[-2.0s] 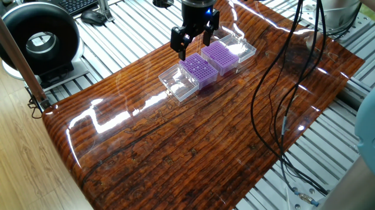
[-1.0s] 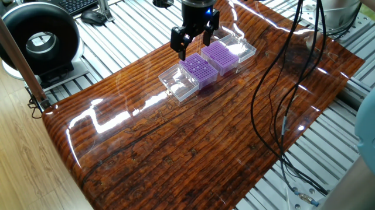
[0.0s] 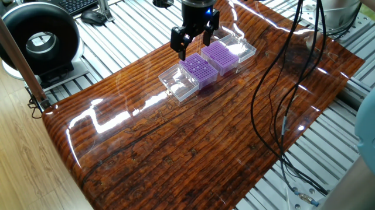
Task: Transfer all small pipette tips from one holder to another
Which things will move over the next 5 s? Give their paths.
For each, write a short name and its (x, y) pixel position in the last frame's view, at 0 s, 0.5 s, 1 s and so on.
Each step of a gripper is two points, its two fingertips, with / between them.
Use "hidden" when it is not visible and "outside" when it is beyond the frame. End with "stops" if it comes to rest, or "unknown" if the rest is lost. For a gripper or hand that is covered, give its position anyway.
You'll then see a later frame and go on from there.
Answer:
gripper: (184, 59)/(206, 46) (187, 58)/(202, 49) (193, 57)/(194, 57) (193, 57)/(193, 57) (193, 57)/(193, 57) (192, 57)/(192, 57) (189, 59)/(197, 56) (190, 62)/(205, 55) (194, 64)/(210, 56) (198, 64)/(212, 55) (195, 65)/(209, 56)

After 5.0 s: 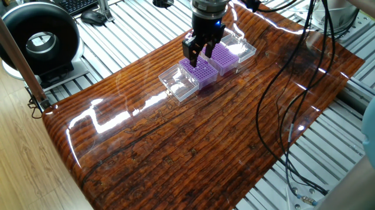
gripper: (192, 66)/(205, 57) (195, 67)/(208, 58) (193, 67)/(203, 60) (192, 67)/(203, 60) (192, 65)/(204, 58) (193, 65)/(204, 58) (192, 64)/(202, 57) (198, 58)/(208, 50) (205, 51)/(213, 43) (207, 50)/(214, 44) (210, 50)/(214, 47)

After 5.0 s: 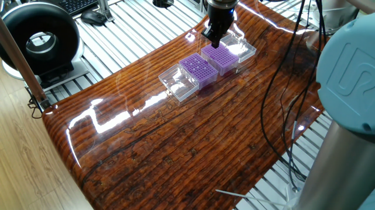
gripper: (214, 47)/(215, 47) (214, 46)/(214, 46) (210, 48)/(212, 47) (206, 53)/(214, 48) (205, 59)/(215, 53) (206, 62)/(215, 56) (204, 65)/(213, 59) (202, 67)/(211, 62) (202, 68)/(209, 64) stops

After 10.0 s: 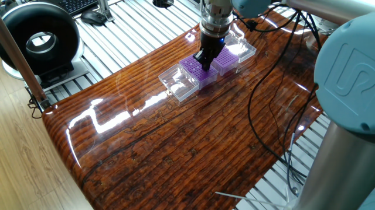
small clear pipette tip: (204, 72) (204, 72) (204, 72) (205, 71) (205, 66) (206, 62) (209, 57) (211, 56) (219, 53) stops
gripper: (206, 68)/(206, 68) (207, 68)/(207, 67) (206, 67)/(206, 66) (205, 65)/(205, 64) (205, 62)/(205, 61) (206, 58)/(206, 57) (209, 53)/(209, 53) (214, 50)/(214, 50) (220, 49)/(220, 48) (223, 48)/(223, 48) (223, 49)/(224, 49)

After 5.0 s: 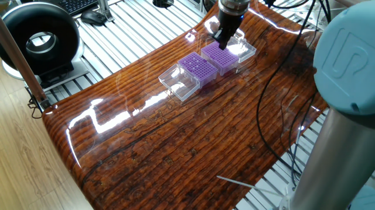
small clear pipette tip: (221, 52) (222, 52) (223, 52) (223, 52) (223, 54) (223, 58) stops
gripper: (221, 48)/(221, 48) (223, 49)/(224, 48) (223, 49)/(224, 49) (222, 50)/(222, 49) (220, 50)/(220, 50) (222, 51)/(222, 51) (223, 53)/(223, 52) (223, 55)/(225, 54) stops

